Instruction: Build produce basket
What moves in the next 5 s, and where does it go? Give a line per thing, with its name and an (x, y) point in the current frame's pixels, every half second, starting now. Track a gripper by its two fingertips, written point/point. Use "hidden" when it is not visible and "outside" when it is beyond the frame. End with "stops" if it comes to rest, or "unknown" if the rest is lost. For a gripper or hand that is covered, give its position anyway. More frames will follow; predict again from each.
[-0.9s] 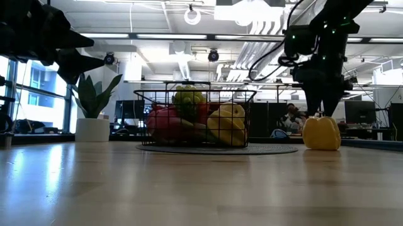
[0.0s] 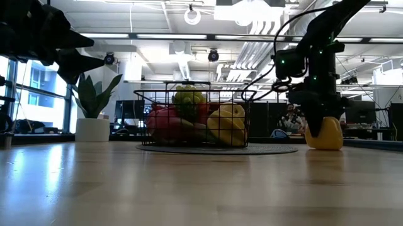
yellow bell pepper: (324, 133) (299, 105) (272, 79) (250, 68) (230, 61) (227, 78) (224, 94) (230, 99) (236, 102) stops
robot's right gripper: (314, 137)/(328, 137) (289, 106)/(305, 111) (259, 74)/(275, 84) (235, 47)/(248, 58) (220, 56)/(234, 63) (211, 74)/(226, 81) (211, 89)/(227, 96) (208, 86)/(230, 97) (218, 45)/(238, 58) (266, 9)/(266, 30) (312, 15)/(300, 37)

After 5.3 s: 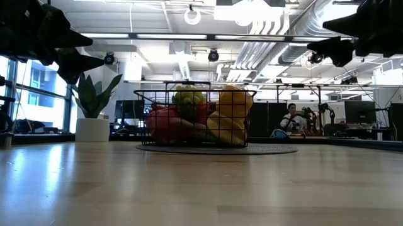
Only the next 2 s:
robot's right gripper: (320, 25)/(306, 45) (317, 58)/(307, 72) (314, 57)/(310, 83) stops

